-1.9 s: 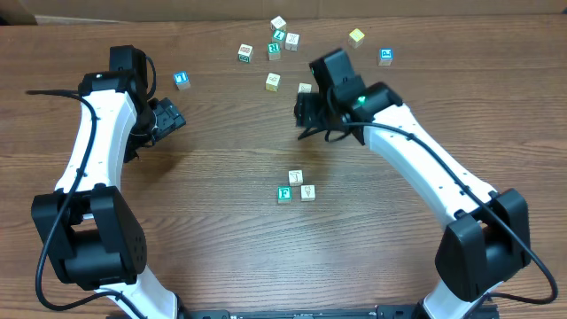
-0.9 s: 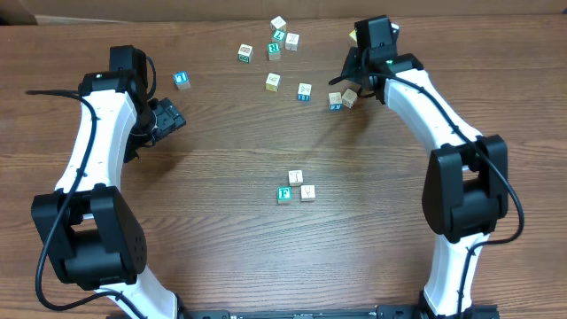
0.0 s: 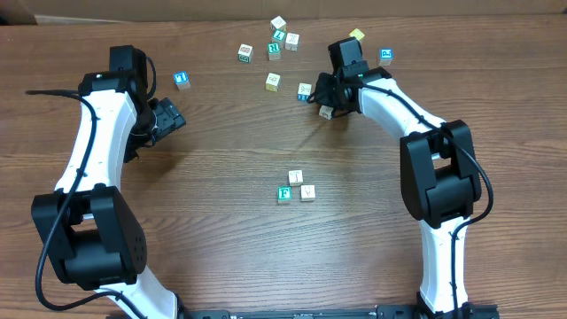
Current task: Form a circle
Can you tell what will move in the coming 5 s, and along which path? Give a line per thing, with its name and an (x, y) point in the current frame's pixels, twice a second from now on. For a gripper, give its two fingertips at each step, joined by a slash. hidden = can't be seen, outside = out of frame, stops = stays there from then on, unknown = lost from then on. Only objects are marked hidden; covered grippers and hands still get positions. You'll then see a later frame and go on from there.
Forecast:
robot's right gripper: (323, 94)/(327, 95) (316, 90)/(339, 96) (315, 107)/(338, 116) (320, 106)/(343, 115) (331, 113)/(340, 117) (335, 116)/(342, 119) (330, 120)/(352, 125) (333, 123)/(351, 126) (333, 122)/(350, 125) (337, 121)/(347, 122) (346, 115)/(355, 116)

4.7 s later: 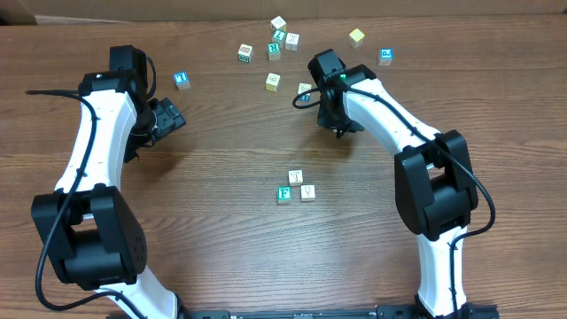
cream letter block with a blue side: hidden hidden hidden (342, 167) (342, 181) (336, 207) (314, 229) (299, 237) hidden hidden hidden
robot's right gripper: (339, 122)/(348, 123) (351, 108)/(361, 109) (357, 144)/(366, 145) (343, 161)/(353, 162) (345, 173)/(353, 175) (340, 202)/(347, 203) (313, 223)/(320, 223) (300, 233)/(307, 232) stops

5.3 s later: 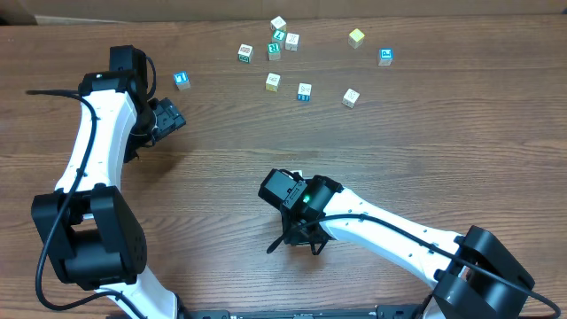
robot's right gripper: (303, 236)/(311, 235) (302, 232)/(309, 230) (300, 226)/(310, 223) (294, 227)/(316, 220) (292, 236)/(315, 227) (297, 238)/(310, 232) (302, 236)/(314, 231) (300, 224)/(315, 221) (299, 224)/(316, 221) (297, 192)/(317, 190) (347, 155)/(388, 164)

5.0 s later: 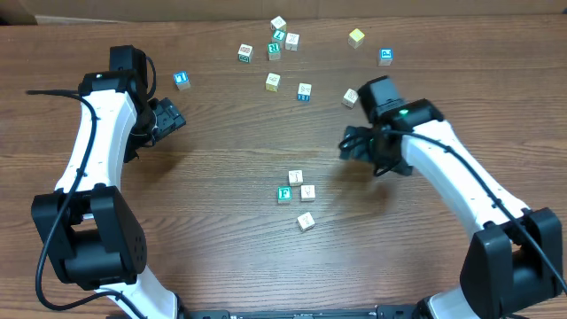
robot's left gripper: (138, 153)/(174, 128) (168, 143)/(179, 135) (221, 179)/(221, 179) (270, 204)/(270, 204) (298, 223)/(298, 223) (305, 230)/(305, 230) (310, 230)/(310, 230) (315, 234)/(316, 234) (317, 238)/(317, 238) (316, 235)/(316, 235) (304, 234)/(305, 233)
robot's right gripper: (347, 155)/(388, 164) (403, 138)/(441, 158) stops

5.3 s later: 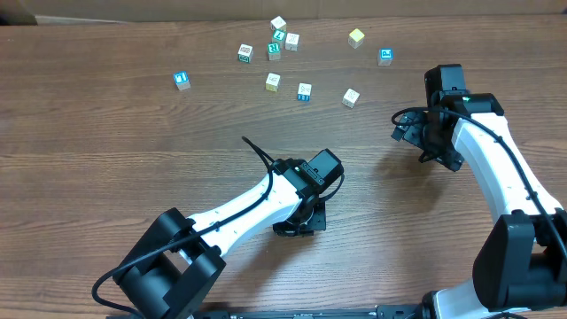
robot's left gripper: (304, 231)/(305, 231) (307, 235)/(307, 235) (307, 230)/(309, 230) (307, 229)/(309, 229) (307, 226)/(310, 226) (304, 222)/(307, 222) (303, 222)/(307, 222) (303, 227)/(309, 226) (289, 232)/(319, 232) (288, 228)/(320, 228) (292, 224)/(319, 224)

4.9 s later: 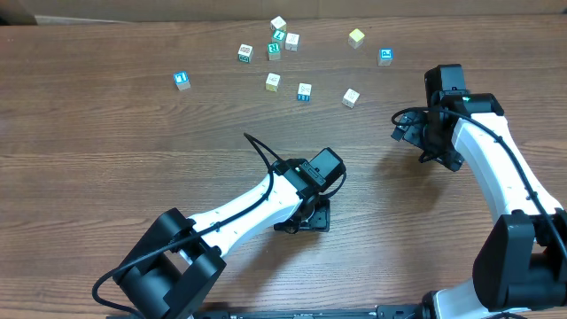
robot's left gripper: (291, 225)/(319, 225) (296, 219)/(318, 220) (296, 218)/(315, 218) (295, 217)/(314, 218) (297, 217)/(313, 218) (295, 217)/(314, 218) (295, 217)/(314, 218) (294, 217)/(315, 218) (297, 217)/(312, 217) (293, 213)/(307, 212) (294, 212)/(307, 212)

